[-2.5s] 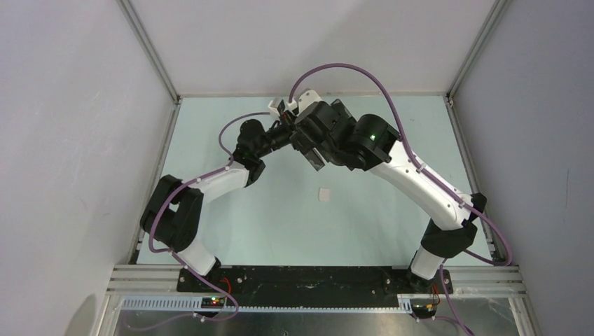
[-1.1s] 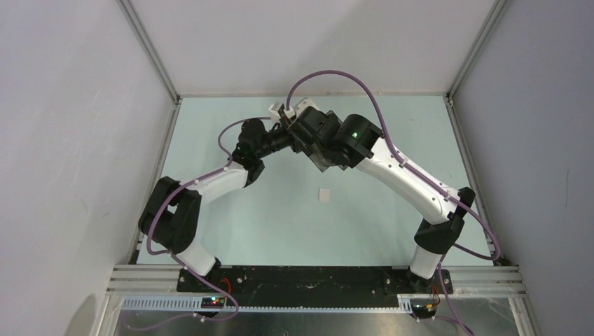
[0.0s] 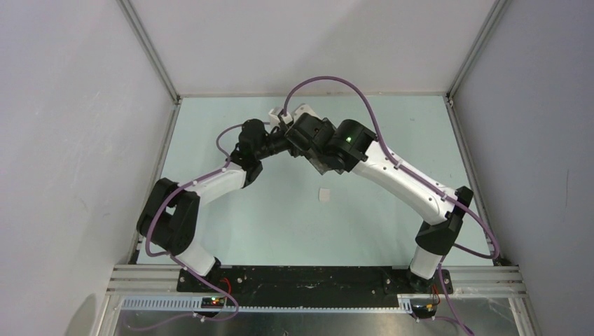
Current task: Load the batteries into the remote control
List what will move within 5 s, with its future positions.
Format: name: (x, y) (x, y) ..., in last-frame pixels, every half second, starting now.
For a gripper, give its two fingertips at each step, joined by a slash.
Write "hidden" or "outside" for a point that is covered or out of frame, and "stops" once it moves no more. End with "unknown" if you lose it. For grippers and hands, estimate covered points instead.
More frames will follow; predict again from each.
robot's right gripper: (326, 159)/(340, 148) (325, 160)/(339, 149) (325, 160)/(338, 149) (323, 160)/(339, 145) (324, 161)/(338, 146) (324, 165)/(336, 149) (321, 164)/(333, 146) (320, 170)/(332, 148) (312, 164)/(332, 142) (312, 159)/(333, 143) (314, 155)/(335, 143)

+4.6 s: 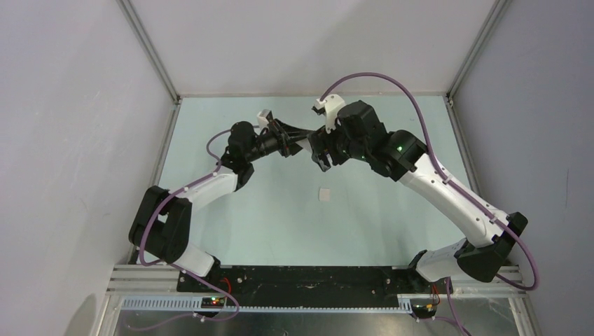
robot's left gripper: (315, 136)/(315, 132) (316, 136)/(316, 132) (317, 133)/(316, 130) (318, 131)/(318, 128) (319, 134)/(318, 131) (318, 141)/(318, 137) (317, 148)/(317, 145) stops
robot's right gripper: (314, 157)/(332, 144) (316, 152)/(337, 142) (331, 144)/(354, 143) (336, 137)/(354, 143) (328, 140)/(346, 136) (301, 163)/(325, 142) (314, 173)/(335, 149) (318, 171)/(339, 147) (318, 171)/(337, 151) (321, 168)/(335, 154) (321, 168)/(332, 156)

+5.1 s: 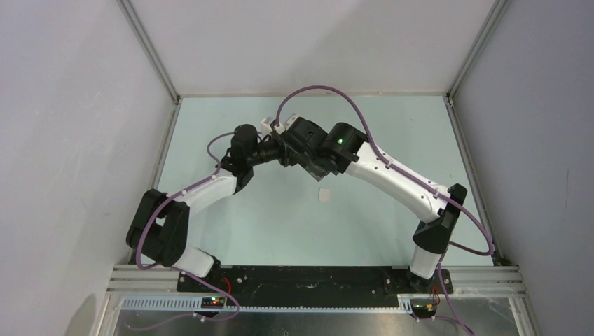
white remote control: hidden hidden hidden hidden hidden hidden hidden (301, 174) (299, 181) (298, 181) (288, 172)
robot's left gripper: (316, 150)/(317, 147) (315, 148)/(315, 145) (314, 149)/(314, 145) (313, 149)/(313, 145) (312, 147)/(312, 143) (312, 143)/(312, 140) (307, 149)/(308, 149) (304, 167)/(304, 168) (304, 173)/(304, 174) (303, 173)/(304, 174) (287, 160)/(288, 161)
robot's right gripper: (321, 168)/(332, 156) (319, 166)/(329, 154) (318, 168)/(329, 156) (318, 168)/(328, 156) (316, 170)/(326, 156) (306, 166)/(328, 147) (329, 151)/(353, 143) (314, 185)/(330, 176) (304, 203)/(315, 190) (306, 199)/(310, 194) (318, 187)/(333, 179)

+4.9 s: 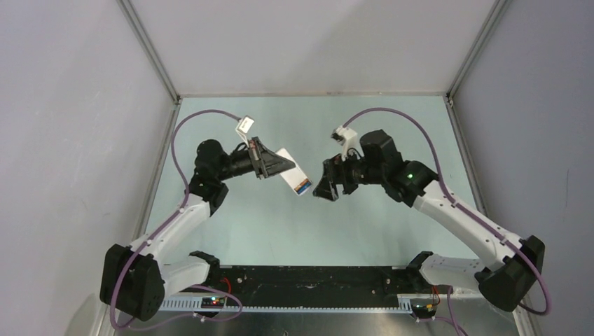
white remote control: (292, 172) (268, 173) (266, 173) (266, 165) (265, 158) (259, 137) (255, 124) (256, 123) (257, 124) stops
small white battery cover: (324, 195) (324, 195) (324, 195) (323, 175) (321, 154) (302, 122) (282, 113) (273, 116) stops
robot's left gripper: (294, 162)/(295, 163) (267, 164)/(268, 163) (264, 165)/(265, 164) (263, 165)/(264, 164) (263, 157)/(264, 155) (256, 129)/(255, 126) (252, 116)/(251, 113) (254, 114)/(252, 112) (256, 116)/(254, 113) stops
robot's right gripper: (314, 193)/(329, 182) (318, 190)/(326, 189) (316, 190)/(321, 190) (319, 193)/(319, 193) (320, 163)/(320, 163) (301, 119)/(301, 119) (281, 110)/(281, 110) (273, 113)/(273, 113) (271, 118)/(271, 118) stops

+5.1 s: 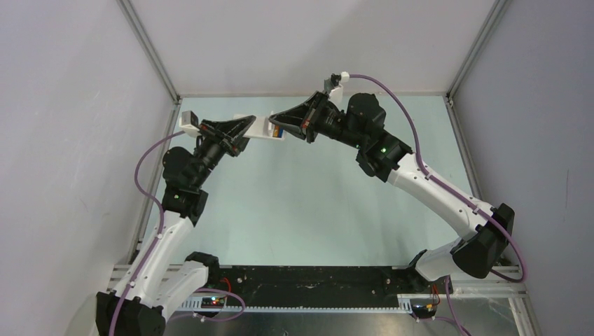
white remote control: (259, 128) (260, 129) (260, 129) (259, 129) (258, 128) (258, 130) (260, 134) (265, 142) (268, 145) (270, 147) (273, 146)
small white battery cover: (271, 121) (272, 124) (275, 128) (277, 129) (278, 129) (278, 131) (278, 135) (281, 145) (285, 149) (289, 151) (291, 150)
robot's left gripper: (256, 119)/(255, 116) (257, 121)/(256, 118) (257, 121)/(256, 118) (257, 121)/(255, 118) (255, 121)/(253, 118) (256, 123)/(254, 120) (257, 128)/(255, 124) (261, 136)/(259, 133) (265, 140)/(264, 137) (266, 141)/(265, 137) (270, 138)/(269, 135)
robot's right gripper: (271, 118)/(271, 118) (271, 121)/(271, 121) (275, 126)/(275, 126) (281, 127)/(281, 127) (286, 128)/(286, 128) (285, 126)/(289, 134) (285, 125)/(292, 138) (287, 133)/(299, 144) (281, 150)/(294, 156) (284, 153)/(291, 158) (288, 151)/(292, 154)

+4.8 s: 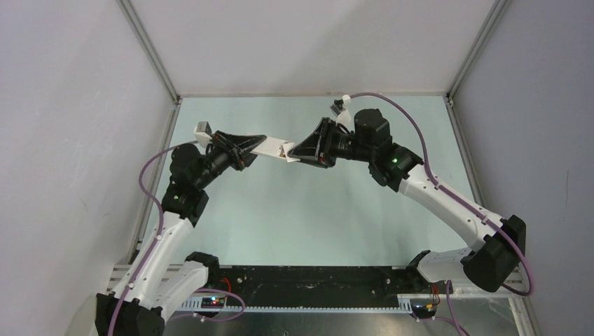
robot's right gripper: (290, 152)/(294, 156) (288, 149)/(291, 152) (289, 147)/(292, 149) (289, 145)/(293, 147) (293, 149)/(297, 151) (296, 151)/(299, 153) (300, 142)/(306, 148) (296, 149)/(298, 153) (296, 153)/(296, 153) (300, 144)/(300, 144) (300, 145)/(300, 145)

